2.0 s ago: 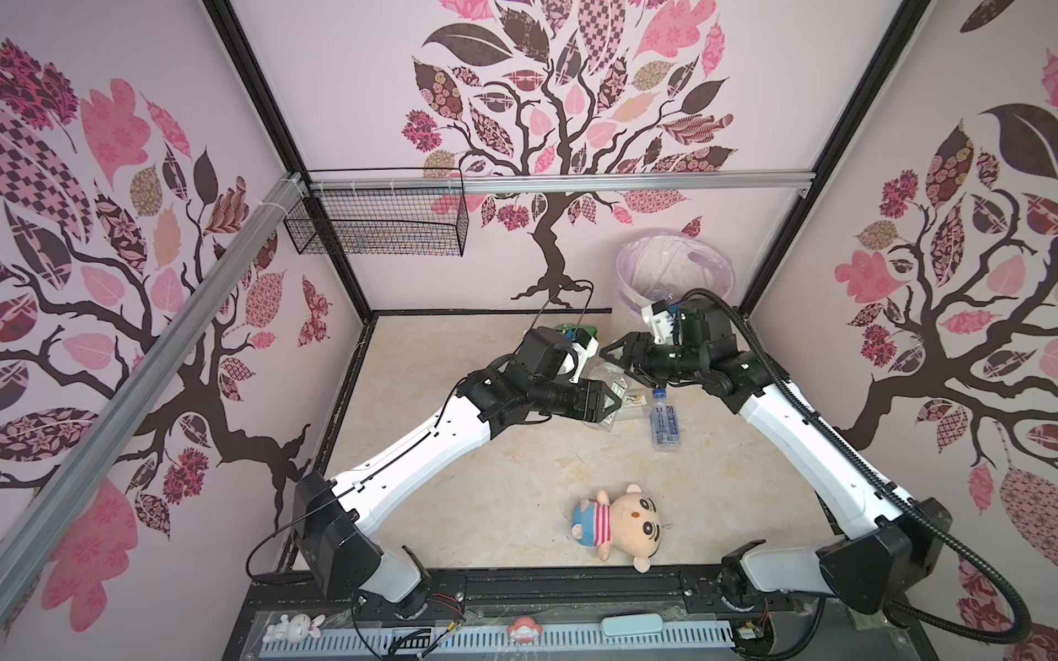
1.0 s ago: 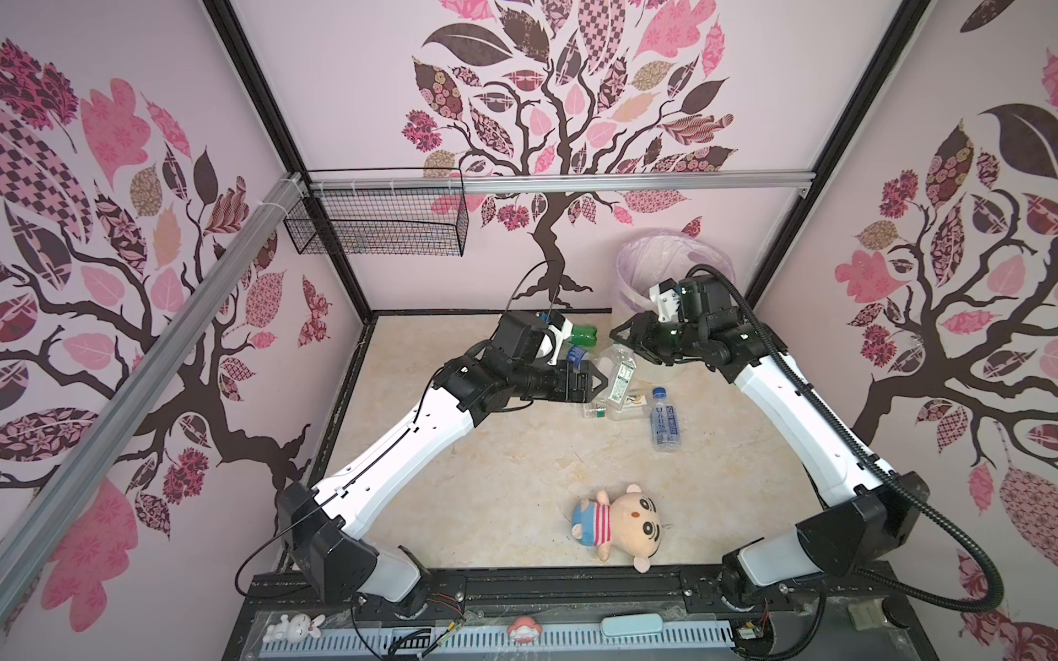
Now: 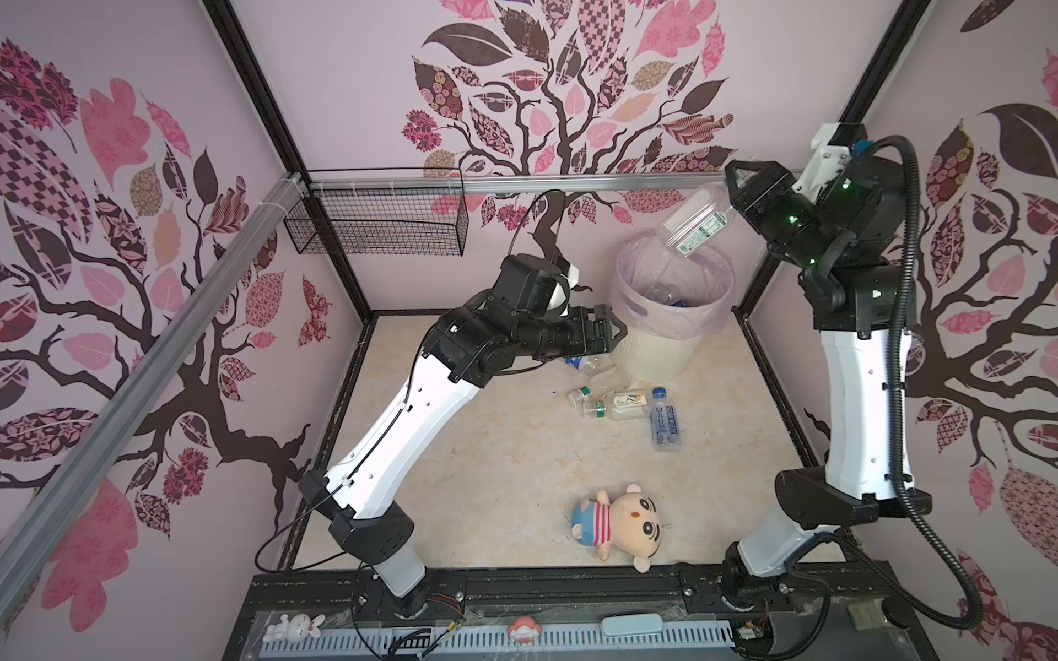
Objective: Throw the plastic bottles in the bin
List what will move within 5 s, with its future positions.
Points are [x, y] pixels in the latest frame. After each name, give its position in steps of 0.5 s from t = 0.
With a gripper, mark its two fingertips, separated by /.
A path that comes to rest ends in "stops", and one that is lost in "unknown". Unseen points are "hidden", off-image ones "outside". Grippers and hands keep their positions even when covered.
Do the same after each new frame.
clear bottle with green-white label: [696, 220] [669, 285] [666, 297] stops
blue-capped water bottle: [663, 420] [663, 420] [663, 420] [663, 420] [663, 420] [663, 420] [655, 420] [621, 420] [607, 421] stops
clear bottle with picture label: [618, 405] [618, 405] [618, 405] [618, 405] [618, 405] [618, 405] [612, 405] [583, 404] [567, 402] stops
robot's left gripper: [580, 339]/[625, 330] [571, 345]/[615, 336] [572, 349]/[615, 338] [574, 362]/[615, 346] [570, 405]/[606, 384] [570, 410]/[604, 387] [568, 416]/[601, 392] [541, 414]/[572, 386] [532, 423]/[563, 395] [558, 417]/[596, 405] [576, 420]/[613, 421]
robot's right gripper: [729, 166]/[741, 180] [686, 221]/[710, 252] [701, 212]/[727, 244] [695, 264]/[725, 295] [660, 376]/[694, 399] [657, 405]/[693, 425] [641, 394]/[675, 411] [597, 402]/[631, 415] [593, 396]/[627, 410] [637, 398]/[670, 419] [646, 407]/[681, 430]

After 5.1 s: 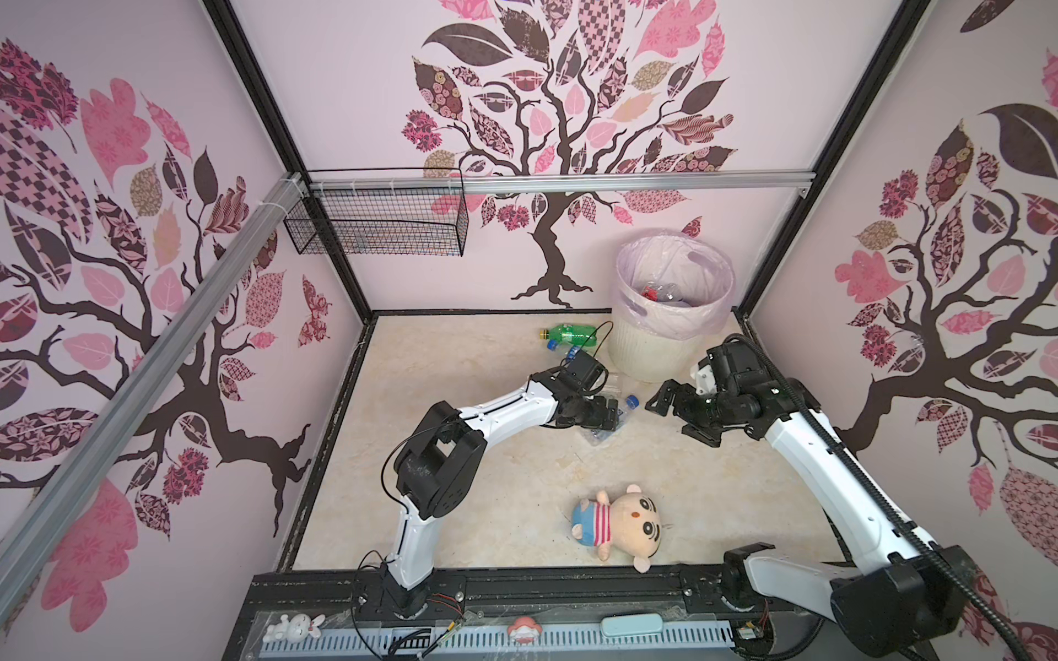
blue-capped water bottle: [607, 420] [612, 420] [616, 421] [615, 415] [619, 403] [623, 395] [626, 390] [626, 384] [631, 350] [679, 265] [699, 239]
robot's left gripper: [580, 419]/[617, 422] [581, 426]/[615, 434] [596, 436]/[619, 444] [597, 435]/[617, 441] [606, 430]/[626, 429] [610, 423]/[630, 419] [612, 419]/[632, 415] [609, 414]/[633, 409] [583, 399]/[619, 391] [578, 356]/[618, 349] [586, 311]/[630, 305]
robot's right gripper: [647, 406]/[682, 430] [648, 398]/[681, 425] [648, 403]/[680, 431] [649, 401]/[680, 428] [648, 384]/[677, 412] [622, 373]/[647, 399] [612, 377]/[632, 396] [612, 373]/[628, 387] [619, 341]/[635, 352] [673, 237]/[690, 250] [757, 168]/[777, 186]

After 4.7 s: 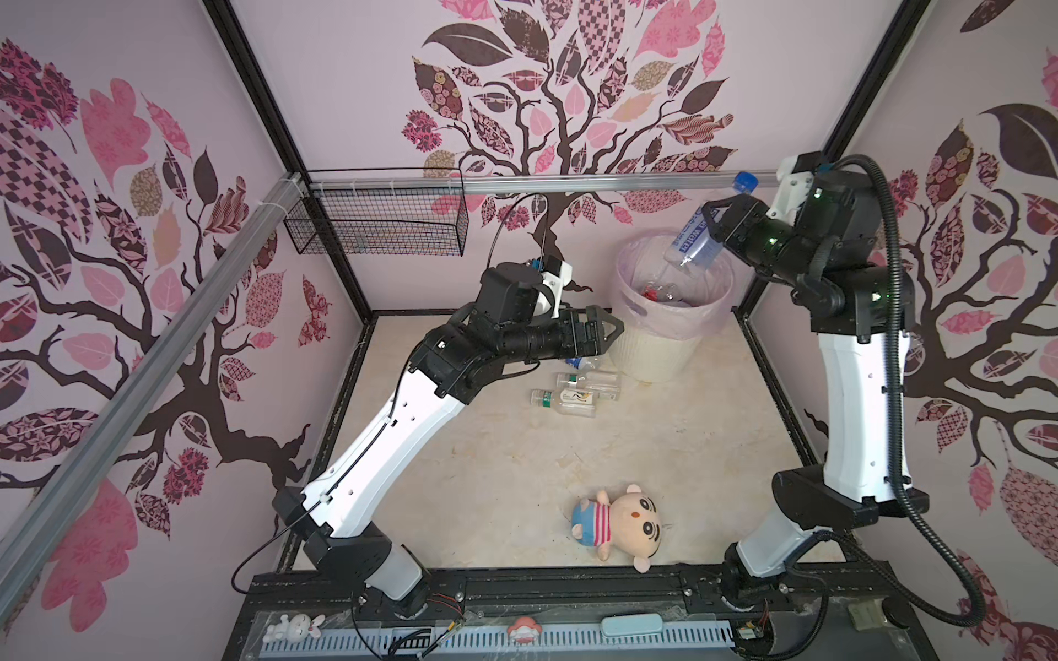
blue-capped water bottle: [707, 226] [694, 247] [680, 268] [670, 284] stops
robot's left gripper: [580, 334]/[622, 328] [587, 316]/[631, 310] [583, 324]/[626, 318] [574, 347]/[617, 338] [549, 362]/[588, 345] [530, 373]/[561, 354] [537, 380]/[566, 362] [544, 401]/[574, 385] [557, 414]/[592, 407] [549, 397]/[586, 396] [548, 410]/[584, 410]
robot's right gripper: [706, 206]/[723, 221] [745, 175]/[767, 193] [685, 222]/[718, 249] [684, 234]/[716, 263] [645, 305]/[678, 327] [627, 373]/[664, 387] [624, 382]/[662, 394] [620, 383]/[658, 394] [618, 386]/[655, 398] stops

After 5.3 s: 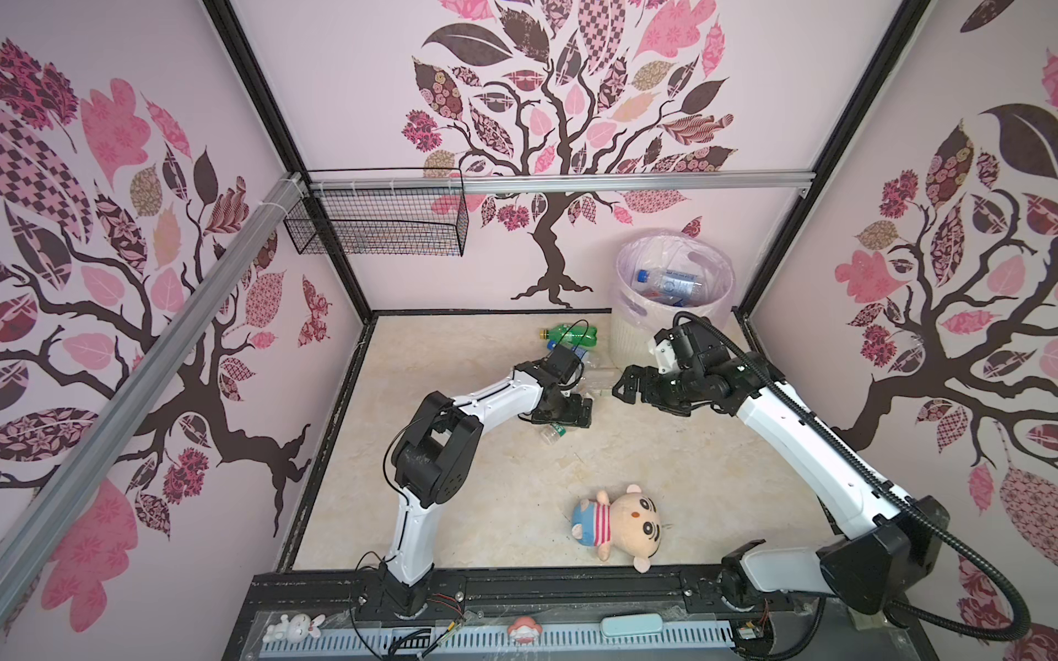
clear bottle with picture label: [574, 415] [569, 419] [569, 420] [569, 421] [570, 420] [577, 398] [580, 386] [583, 378] [586, 378] [595, 360] [634, 308]
robot's left gripper: [553, 420]/[589, 422] [551, 427]/[586, 431] [555, 432]/[575, 435] [562, 436]/[576, 438] [564, 437]/[578, 438] [571, 416]/[586, 416] [577, 401]/[591, 400] [580, 401]/[594, 398] [580, 403]/[595, 400] [569, 396]/[594, 393] [557, 351]/[600, 346]
robot's right gripper: [613, 393]/[651, 403] [613, 393]/[650, 403] [612, 395]/[650, 405] [612, 396]/[650, 406] [612, 397]/[650, 407] [608, 384]/[645, 395] [593, 365]/[624, 379] [582, 353]/[605, 366] [578, 355]/[594, 366] [585, 341]/[601, 350] [639, 271]/[656, 282]

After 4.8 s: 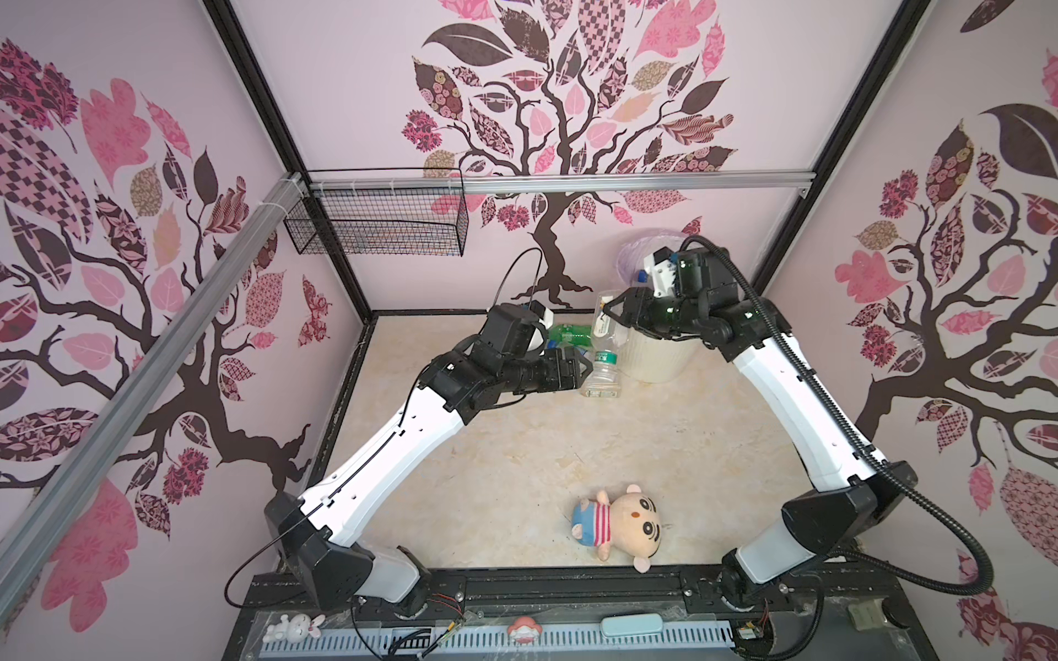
clear bottle with picture label: [608, 335] [671, 266] [735, 196] [665, 288] stops
robot's left gripper: [556, 373]/[592, 368] [566, 320]/[610, 312] [565, 313]/[606, 298] [549, 322]/[588, 307] [551, 326]/[590, 311] [550, 353]/[588, 334] [544, 368]/[575, 342] [551, 392]/[572, 362] [560, 392]/[572, 365] stops
robot's right gripper: [606, 308]/[623, 316] [701, 211]/[718, 227] [757, 159]/[776, 178] [674, 232]/[703, 260] [682, 227]/[711, 257] [655, 280]/[689, 304] [635, 349]/[674, 363] [638, 373]/[680, 380] [635, 381]/[678, 385] [629, 385]/[671, 388] [628, 385]/[670, 388]

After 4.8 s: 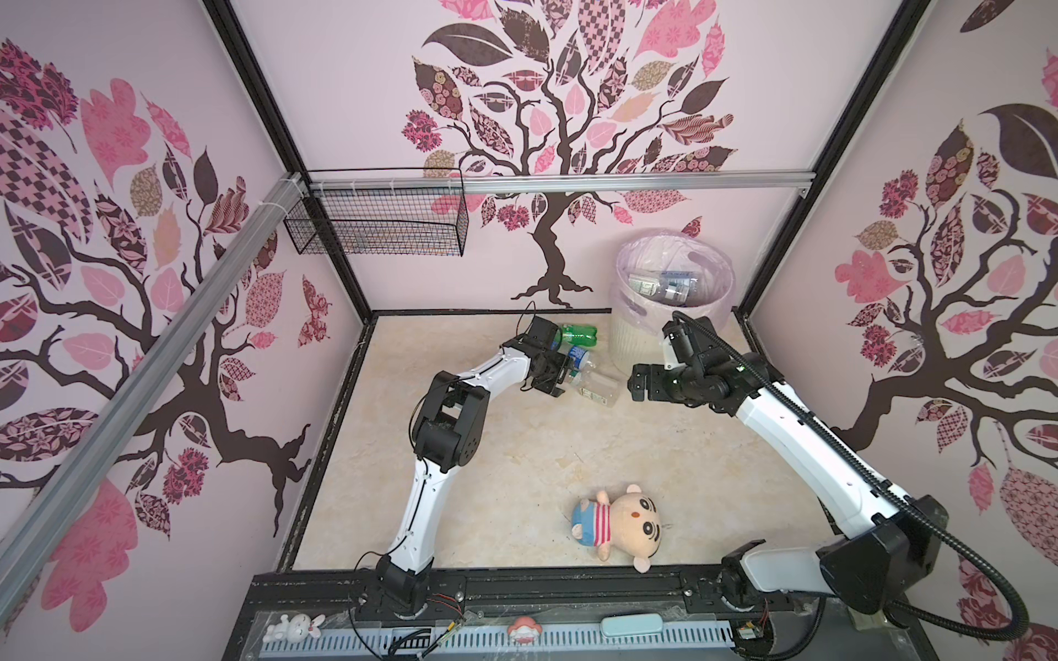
clear square bottle with green neck: [593, 385] [597, 391] [601, 396] [601, 403] [596, 408] [591, 404] [584, 403] [582, 399] [584, 390] [585, 373] [635, 296]
robot's left gripper: [562, 390]/[571, 369] [564, 390]/[573, 371] [569, 396]/[579, 377] [576, 396]/[583, 383] [570, 394]/[580, 382] [569, 375]/[582, 365] [559, 382]/[573, 372] [561, 378]/[574, 369] [556, 378]/[573, 364] [532, 350]/[561, 319] [532, 330]/[561, 296]
robot's right gripper: [628, 385]/[671, 388] [628, 385]/[671, 388] [629, 388]/[671, 390] [630, 386]/[672, 389] [627, 392]/[669, 394] [614, 394]/[654, 392] [569, 420]/[607, 405] [571, 422]/[603, 408] [573, 415]/[596, 404] [577, 397]/[600, 386] [618, 330]/[645, 326]

